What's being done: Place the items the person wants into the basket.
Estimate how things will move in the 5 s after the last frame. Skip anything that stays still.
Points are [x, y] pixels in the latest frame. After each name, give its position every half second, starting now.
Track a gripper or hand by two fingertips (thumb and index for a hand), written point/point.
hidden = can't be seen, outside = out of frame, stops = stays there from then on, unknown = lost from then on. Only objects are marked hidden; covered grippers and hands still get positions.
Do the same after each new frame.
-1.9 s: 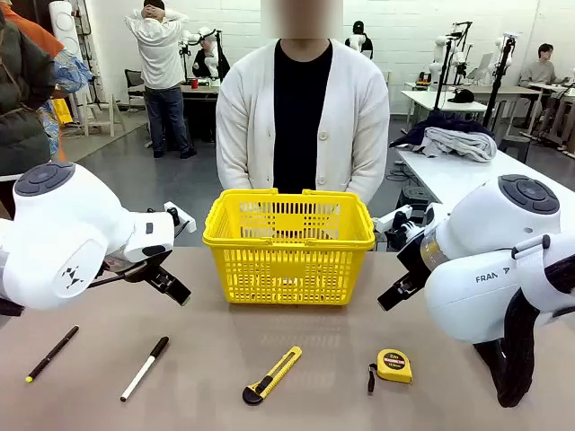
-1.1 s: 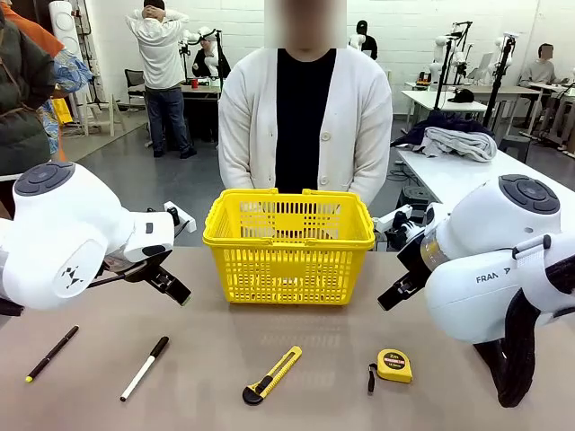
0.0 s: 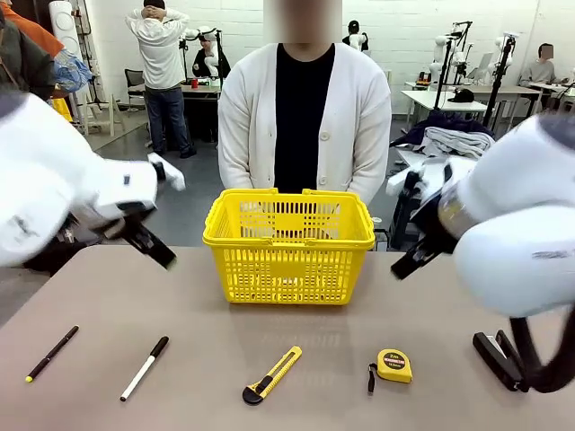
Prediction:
hand on the left: outside outside outside outside outside outside outside [221, 226]/[212, 235] [127, 267]/[86, 289] [119, 279]/[76, 309] [131, 270]/[89, 295]
robot's left gripper: [172, 266]/[143, 242] [141, 190]/[107, 163] [140, 187]/[105, 161] [129, 180]/[109, 171] [9, 130]/[8, 140] outside outside outside outside outside outside
robot's right gripper: [427, 252]/[395, 275] [508, 197]/[461, 228] [506, 200]/[460, 230] [520, 200]/[491, 219] outside outside outside stops

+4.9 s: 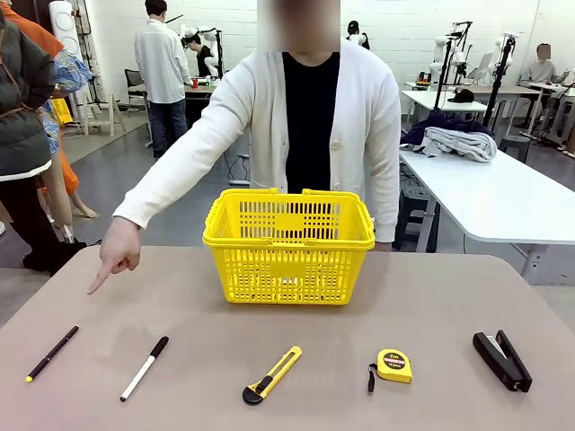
hand on the left: [131, 268]/[89, 294] [132, 275]/[90, 300] [131, 277]/[88, 303] [130, 279]/[86, 305] [130, 281]/[86, 307] [130, 282]/[86, 308] [131, 283]/[87, 310] [160, 257]/[138, 270] outside outside outside
robot's left gripper: outside outside [27, 284]/[3, 259] [30, 301]/[6, 278] [30, 298]/[6, 274] [42, 299]/[19, 273] [67, 322]/[42, 298] [65, 347]/[39, 326] [65, 352]/[38, 332] [64, 354]/[52, 345] [63, 346]/[60, 344]

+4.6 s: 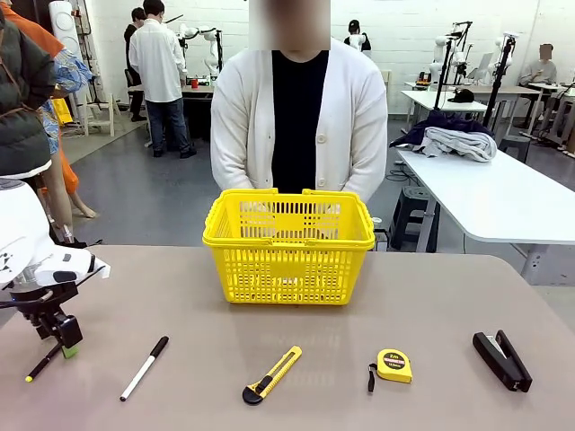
black pen with yellow end: [52, 354] [50, 352] [47, 350] [38, 331] [19, 284] [7, 256] [11, 253] [125, 218] [225, 204] [249, 207] [254, 207]
robot's left gripper: [63, 351]/[57, 346] [61, 344]/[61, 344] [62, 343]/[59, 340] [62, 336]/[59, 334] [19, 274]/[17, 271] [6, 261]/[4, 258] [8, 260]/[6, 257] [142, 202]/[143, 198] [245, 212]/[247, 209] [269, 215]/[270, 213] [269, 213]/[270, 210]

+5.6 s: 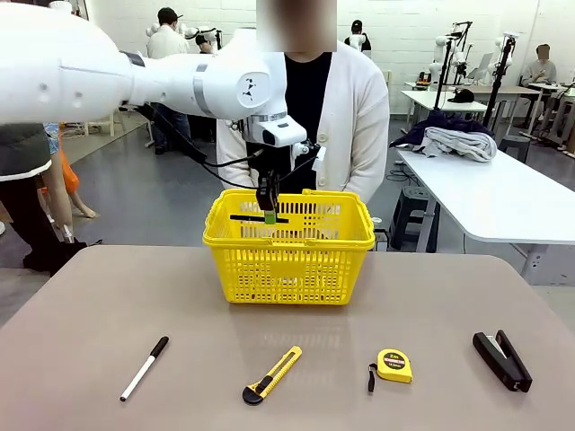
black pen with yellow end: [258, 219] [270, 238] [274, 255] [277, 271] [279, 281] stops
robot's left gripper: [272, 223]/[272, 221] [284, 242]/[285, 241] [292, 257]/[292, 256] [291, 260]/[293, 254] [291, 258]/[295, 246] [291, 256]/[295, 242] [274, 216]/[281, 203] [211, 173]/[216, 154] [120, 246]/[125, 218] [109, 265]/[115, 237] [108, 266]/[114, 237]

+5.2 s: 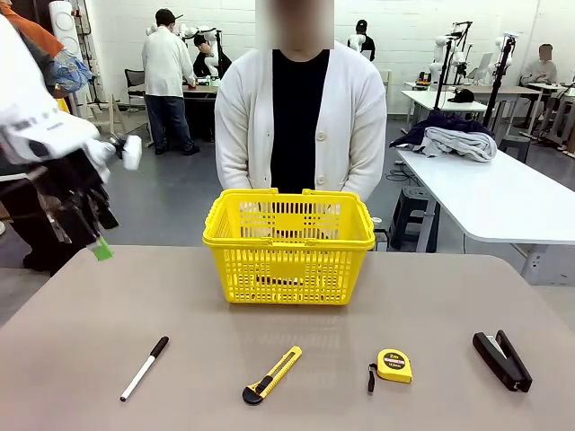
hand on the left: outside outside outside outside outside outside outside [174, 268]/[155, 301] [175, 274]/[156, 309] [176, 282]/[157, 319] [177, 290]/[157, 329]
robot's left gripper: [107, 260]/[113, 232] outside outside outside outside outside outside outside outside outside [34, 211]/[25, 193]

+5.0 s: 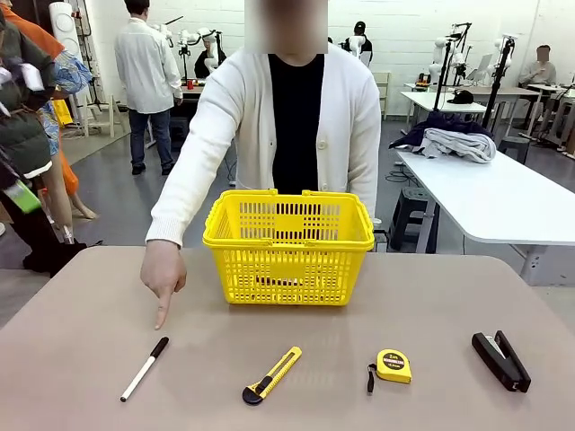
hand on the left: [177, 290]/[157, 329] [178, 296]/[159, 334] [177, 298]/[158, 336] [177, 298]/[159, 335] [177, 275]/[162, 306] outside outside outside outside outside outside
robot's left gripper: [34, 211]/[25, 193] [86, 289]/[62, 267] [93, 295]/[67, 273] [97, 304]/[70, 280] [131, 349]/[96, 325] [164, 368]/[128, 348] [167, 381]/[132, 363] [168, 372]/[131, 355] [153, 371]/[148, 368] stops

